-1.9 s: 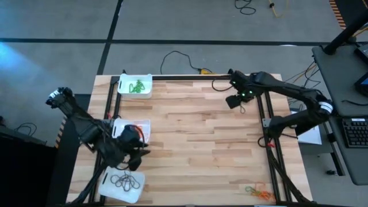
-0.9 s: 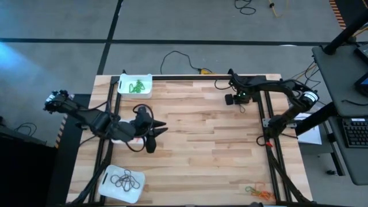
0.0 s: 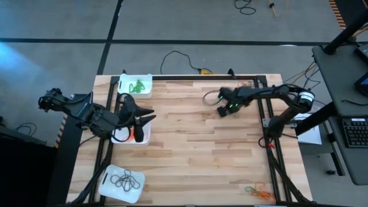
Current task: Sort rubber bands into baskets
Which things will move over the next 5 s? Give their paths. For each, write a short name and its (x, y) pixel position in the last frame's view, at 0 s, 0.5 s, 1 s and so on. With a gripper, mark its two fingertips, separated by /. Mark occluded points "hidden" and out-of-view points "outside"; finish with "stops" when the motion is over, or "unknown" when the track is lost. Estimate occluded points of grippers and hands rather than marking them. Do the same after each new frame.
black rubber band: (231, 108) (204, 131) (189, 149) (190, 151) (190, 152) (190, 152) (189, 153) hidden hidden hidden hidden
black rubber band: hidden (213, 119) (195, 133) stops
robot's left gripper: (155, 112)/(156, 115) (157, 112)/(158, 116) (166, 115)/(168, 118) (178, 132)/(179, 136) (186, 146)/(187, 153) (187, 151)/(185, 158) (188, 150)/(186, 155) (186, 151)/(186, 151) (184, 150)/(184, 150) (165, 163)/(165, 163) (126, 183)/(126, 183)
robot's right gripper: (228, 110)/(228, 110) (196, 134)/(196, 134) (184, 155)/(183, 151) (201, 142)/(199, 134) (208, 141)/(208, 133) (209, 147)/(211, 139) (208, 149)/(210, 141) (208, 151)/(211, 144) (211, 155)/(213, 148) (215, 165)/(217, 157) (216, 168)/(217, 159)

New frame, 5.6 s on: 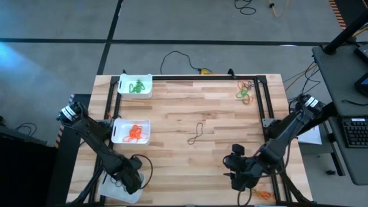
black rubber band: (195, 133) (195, 133) (195, 133) (195, 133) (195, 133) (194, 135) hidden hidden hidden (125, 181) (125, 181)
robot's left gripper: (126, 178)/(127, 180) (148, 157)/(153, 165) (184, 129)/(188, 138) (192, 131)/(195, 140) (192, 134)/(194, 138) (192, 142)/(192, 142) (170, 149)/(170, 149) (124, 181)/(124, 181) (122, 183)/(122, 184) (128, 182)/(130, 190) (162, 159)/(163, 168)
robot's right gripper: (224, 175)/(225, 166) (231, 163)/(231, 154) (226, 144)/(229, 136) (224, 136)/(228, 128) (224, 139)/(228, 131) (225, 142)/(229, 135) (226, 145)/(230, 138) (226, 147)/(229, 140) (231, 151)/(235, 145) (253, 190)/(257, 183) (260, 206)/(264, 198)

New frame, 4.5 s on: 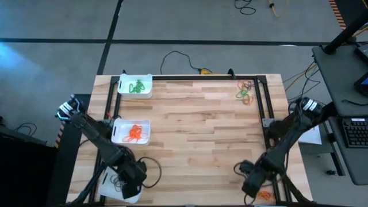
orange rubber band: (260, 189) hidden hidden hidden (251, 187) stops
orange rubber band: (263, 195) (263, 195) (263, 195) (262, 194) hidden hidden hidden (190, 126) stops
orange rubber band: (263, 195) (263, 195) (263, 195) (262, 194) hidden hidden hidden (191, 126) stops
orange rubber band: (265, 195) (265, 195) (265, 195) (263, 194) hidden hidden hidden (191, 127) stops
orange rubber band: (265, 195) (265, 195) (265, 195) (264, 194) hidden hidden hidden (192, 128) stops
robot's left gripper: (128, 182)/(130, 190) (162, 159)/(163, 168) (164, 157)/(165, 167) (161, 146)/(162, 156) (155, 126)/(156, 136) (150, 121)/(152, 131) (161, 120)/(162, 128) (178, 121)/(179, 128) (184, 121)/(183, 126) (186, 121)/(186, 126) (186, 125)/(186, 126)
robot's right gripper: (253, 190)/(257, 183) (260, 206)/(264, 198) (263, 206)/(266, 198) (263, 197)/(263, 197) (218, 162)/(218, 162) (193, 128)/(193, 127) (191, 123)/(194, 119) (195, 122)/(199, 116) (198, 137)/(203, 131) (202, 139)/(206, 133) (202, 139)/(207, 133)

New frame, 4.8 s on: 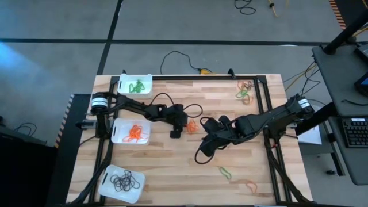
orange rubber band: (190, 126) (185, 127) (179, 128) (177, 134) (150, 132) (140, 132) (136, 133) stops
orange rubber band: (191, 126) (186, 127) (181, 128) (178, 135) stops
orange rubber band: (191, 127) (187, 127) (183, 128) (178, 136) stops
orange rubber band: (192, 128) (188, 128) (184, 128) (180, 137) stops
robot's left gripper: (186, 123)/(186, 126) (181, 123)/(181, 123) (177, 118)/(177, 118) (180, 129)/(180, 129) (152, 128)/(152, 128) (131, 133)/(131, 133) (134, 128)/(136, 132) (137, 125)/(141, 133) (168, 123)/(170, 131) (177, 123)/(179, 131) (177, 128)/(177, 129)
robot's right gripper: (202, 139)/(207, 132) (203, 142)/(208, 136) (199, 146)/(204, 139) (194, 147)/(197, 139) (190, 146)/(193, 139) (182, 137)/(183, 130) (184, 135)/(185, 128) (186, 135)/(187, 129) (185, 142)/(187, 134) (193, 157)/(196, 149) (193, 159)/(197, 151)

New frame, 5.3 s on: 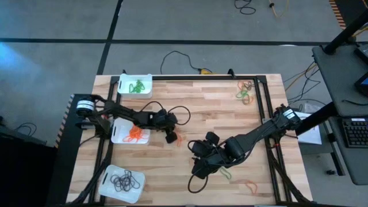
orange rubber band: (175, 136) (142, 130) (140, 133) stops
orange rubber band: (178, 139) (178, 139) (178, 139) (178, 139) (178, 139) (178, 139) (178, 139) (181, 133) (183, 129) (181, 135) (181, 133)
orange rubber band: (179, 140) (179, 140) (179, 140) (179, 140) (179, 140) (179, 140) (179, 140) (182, 134) (184, 130) (182, 136) (182, 135)
robot's left gripper: (176, 127)/(176, 127) (148, 121)/(148, 121) (140, 127)/(140, 127) (138, 128)/(140, 129) (168, 120)/(170, 127) (171, 134)/(173, 139) (173, 137)/(175, 140) (178, 126)/(179, 126) (183, 125)/(183, 125) (178, 134)/(178, 134) (183, 127)/(183, 127)
robot's right gripper: (193, 157)/(196, 150) (189, 151)/(192, 143) (183, 151)/(186, 143) (190, 153)/(191, 145) (200, 154)/(202, 146) (203, 158)/(205, 150) (202, 158)/(205, 149) (202, 158)/(205, 149) (202, 158)/(205, 150) (199, 154)/(202, 146) (193, 160)/(196, 152)

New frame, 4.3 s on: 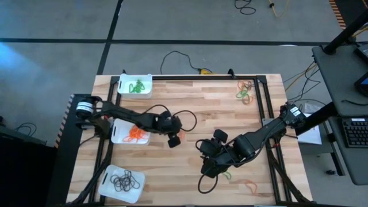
orange rubber band: (181, 136) (181, 134) (182, 132) (170, 132) (151, 132) (138, 133) (133, 135) stops
robot's left gripper: (178, 130)/(178, 130) (178, 132)/(178, 132) (187, 121)/(187, 121) (179, 134)/(179, 134) (145, 128)/(145, 128) (124, 131)/(124, 131) (122, 131)/(124, 132) (153, 124)/(156, 130) (177, 135)/(176, 142) (184, 135)/(183, 143) (182, 137)/(181, 141)
robot's right gripper: (202, 157)/(204, 148) (194, 160)/(196, 151) (193, 160)/(196, 152) (196, 158)/(199, 150) (195, 153)/(198, 145) (193, 149)/(196, 141) (193, 152)/(196, 144) (194, 154)/(197, 146) (198, 157)/(201, 149) (199, 153)/(202, 145) (198, 149)/(202, 142)

